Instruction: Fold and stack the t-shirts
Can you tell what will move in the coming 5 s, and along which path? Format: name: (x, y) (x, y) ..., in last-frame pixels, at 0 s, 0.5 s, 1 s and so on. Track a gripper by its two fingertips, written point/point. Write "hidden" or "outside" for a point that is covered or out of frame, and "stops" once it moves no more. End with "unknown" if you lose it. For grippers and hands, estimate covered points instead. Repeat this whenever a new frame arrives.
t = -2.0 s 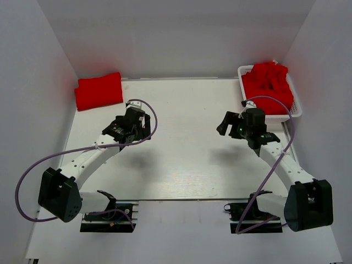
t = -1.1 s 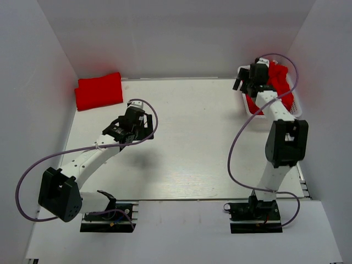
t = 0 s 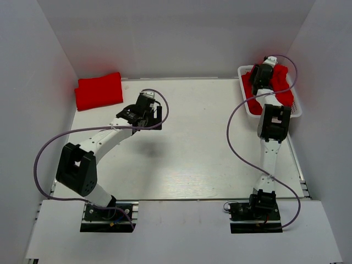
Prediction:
red t-shirt: (268, 87) (268, 87) (268, 87) (268, 87) (268, 87) (268, 87) (268, 87) (268, 76) (271, 53) (253, 50) (205, 82)
robot's left gripper: (141, 124)/(158, 125) (144, 123)/(162, 125) (142, 124)/(159, 126) (141, 124)/(159, 125) (143, 127)/(160, 128) (145, 129)/(162, 130) (145, 128)/(162, 130) (144, 126)/(161, 128) (136, 121)/(154, 122) (130, 120)/(149, 120) (122, 117)/(142, 114)
robot's right gripper: (255, 76)/(262, 78) (262, 71)/(262, 71) (280, 36)/(280, 36) (262, 51)/(279, 54) (256, 64)/(272, 67) (253, 76)/(263, 79) (259, 75)/(259, 75) (278, 45)/(278, 45) (291, 8)/(291, 8) outside (215, 6)/(215, 6)

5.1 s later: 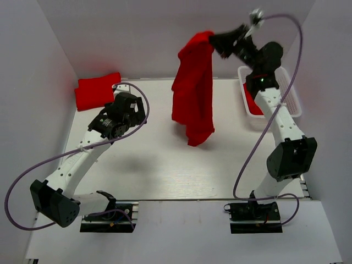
red t-shirt: (194, 90) (188, 123) (188, 123) (188, 123) (188, 123) (188, 123) (188, 123) (188, 122) (185, 117) (179, 96) (187, 69)
robot's left gripper: (121, 119)/(141, 116) (121, 124)/(141, 121) (141, 134)/(159, 136) (157, 145)/(173, 149) (166, 141)/(173, 144) (170, 140)/(170, 140) (169, 139)/(169, 139) (168, 138)/(168, 138) (152, 108)/(152, 108) (110, 57)/(110, 57) (58, 31)/(58, 31)
robot's right gripper: (207, 34)/(207, 34) (197, 105)/(207, 107) (213, 112)/(228, 113) (205, 131)/(220, 130) (203, 132)/(218, 131) (195, 132)/(210, 129) (193, 133)/(208, 129) (203, 129)/(203, 129) (221, 100)/(221, 100) (258, 47)/(258, 47) (319, 9)/(319, 9)

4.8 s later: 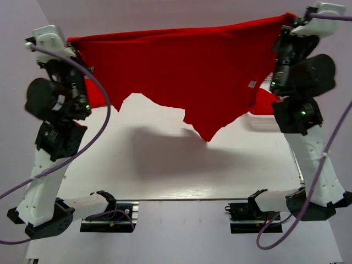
red t-shirt: (184, 69) (190, 85) (191, 132) (189, 124) (188, 119) (188, 119) (188, 119) (188, 119) (188, 119) (188, 119) (187, 115)
robot's left gripper: (69, 39)/(69, 39) (46, 23)/(46, 23) (123, 59)/(123, 59) (124, 97)/(140, 96) (126, 95)/(143, 93) (118, 146)/(136, 140) (129, 154)/(140, 149) (133, 156)/(137, 154) (137, 153)/(137, 153) (136, 153)/(136, 153) (133, 139)/(133, 139)
robot's right gripper: (297, 16)/(297, 16) outside (251, 33)/(251, 33) (209, 85)/(224, 82) (210, 83)/(226, 83) (222, 124)/(239, 128) (226, 137)/(242, 144) (229, 140)/(246, 147) (232, 158)/(248, 166) (235, 167)/(241, 171) (237, 145)/(237, 145)

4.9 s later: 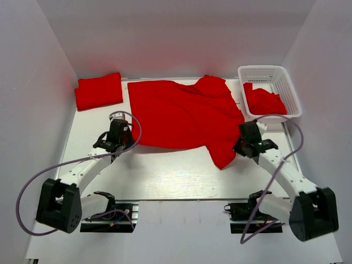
red t-shirt: (187, 117) (187, 99) (200, 82) (204, 94) (198, 120) (183, 149) (179, 135) (178, 136) (178, 139) (178, 141) (178, 142)
robot's left gripper: (134, 142)/(134, 142) (125, 94)/(125, 94) (98, 44)/(98, 44) (42, 41)/(42, 41) (66, 36)/(66, 36) (129, 100)/(129, 100) (129, 101)/(129, 101) (124, 98)/(124, 98) (118, 98)/(118, 98) (116, 104)/(116, 104) (115, 107)/(115, 107)
robot's right gripper: (237, 149)/(237, 149) (258, 93)/(258, 93) (316, 23)/(316, 23) outside outside (231, 70)/(231, 70) (217, 81)/(217, 81) (217, 84)/(217, 84) (220, 97)/(220, 97) (221, 113)/(221, 113) (221, 124)/(221, 124)

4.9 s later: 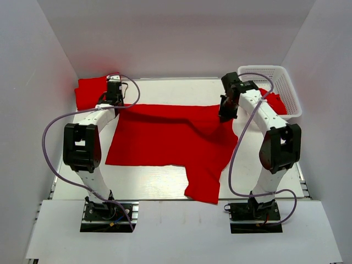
red t-shirt: (178, 142) (178, 143) (178, 143) (178, 143) (180, 141) (182, 135) stops
robot's left gripper: (115, 106)/(115, 106) (113, 117)/(118, 116) (105, 117)/(121, 114) (122, 107)/(137, 105) (122, 112)/(137, 109) (125, 106)/(139, 103) (113, 105)/(129, 100) (108, 163)/(123, 153) (111, 161)/(121, 154) (115, 157)/(117, 155) (113, 155)/(119, 150)
robot's right gripper: (221, 122)/(221, 122) (219, 142)/(222, 143) (212, 127)/(229, 130) (200, 110)/(215, 112) (205, 106)/(218, 110) (209, 99)/(222, 102) (208, 98)/(224, 94) (206, 140)/(222, 134) (207, 153)/(223, 148) (208, 165)/(224, 161) (209, 168)/(225, 164)

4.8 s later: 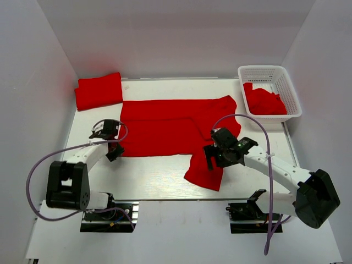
red t-shirt: (183, 135) (183, 135) (183, 134) (183, 134) (183, 134) (183, 134) (183, 134) (182, 132) (180, 127) (178, 122) (178, 120)
robot's left gripper: (115, 158)/(119, 155) (113, 157)/(120, 152) (114, 154)/(119, 151) (117, 148)/(117, 148) (116, 151)/(116, 151) (117, 152)/(117, 152) (117, 154)/(117, 154) (118, 154)/(118, 154) (120, 143)/(120, 143) (119, 132)/(119, 132) (119, 124)/(119, 124)
robot's right gripper: (209, 168)/(225, 164) (208, 167)/(225, 163) (208, 167)/(224, 163) (207, 167)/(224, 163) (207, 180)/(224, 177) (209, 187)/(225, 185) (212, 184)/(214, 184) (212, 175)/(212, 175) (218, 141)/(218, 141) (228, 125)/(228, 125) (231, 117)/(231, 117)

